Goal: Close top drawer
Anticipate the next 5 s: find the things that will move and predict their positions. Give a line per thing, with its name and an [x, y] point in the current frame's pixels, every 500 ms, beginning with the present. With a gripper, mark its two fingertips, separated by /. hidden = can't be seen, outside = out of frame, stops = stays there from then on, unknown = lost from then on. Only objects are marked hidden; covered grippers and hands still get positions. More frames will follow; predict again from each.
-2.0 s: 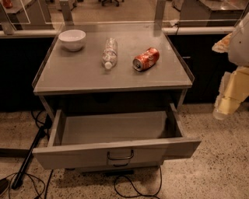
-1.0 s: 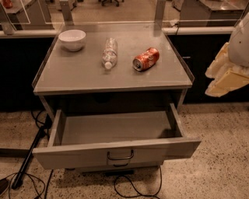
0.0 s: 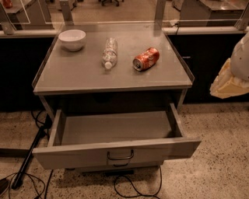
robot gripper with yellow fingers: [211, 89]/[212, 93] [217, 106]/[217, 110] [217, 118]/[217, 122] [213, 127]/[213, 131] [200, 136]/[200, 140] [188, 144]/[189, 149] [181, 151]/[182, 155] [177, 157]/[177, 161] [172, 162]/[173, 166] [162, 154]/[163, 158] [155, 151]/[156, 155]

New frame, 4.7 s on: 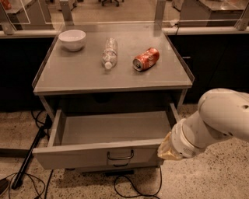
grey top drawer: [117, 136] [117, 136] [117, 136] [117, 136] [117, 135] [116, 124] stops
robot gripper with yellow fingers: [159, 152]/[159, 155] [154, 151]/[154, 155] [152, 151]/[153, 155] [152, 151]/[153, 155] [153, 145]/[152, 168] [159, 128]/[154, 180] [158, 130]/[153, 176] [154, 142]/[152, 163] [150, 144]/[149, 153] [144, 141]/[145, 144] [139, 136]/[139, 140]

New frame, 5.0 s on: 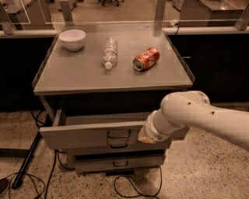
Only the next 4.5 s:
grey top drawer: [116, 123] [116, 123] [116, 121] [115, 117] [115, 113] stops
robot gripper with yellow fingers: [139, 136]/[139, 140] [139, 136]/[140, 139] [141, 131]/[140, 144] [143, 124]/[140, 151] [145, 117]/[140, 158] [141, 125]/[139, 146] [137, 132]/[138, 135] [134, 128]/[134, 131] [133, 127]/[133, 129] [133, 127]/[133, 129]

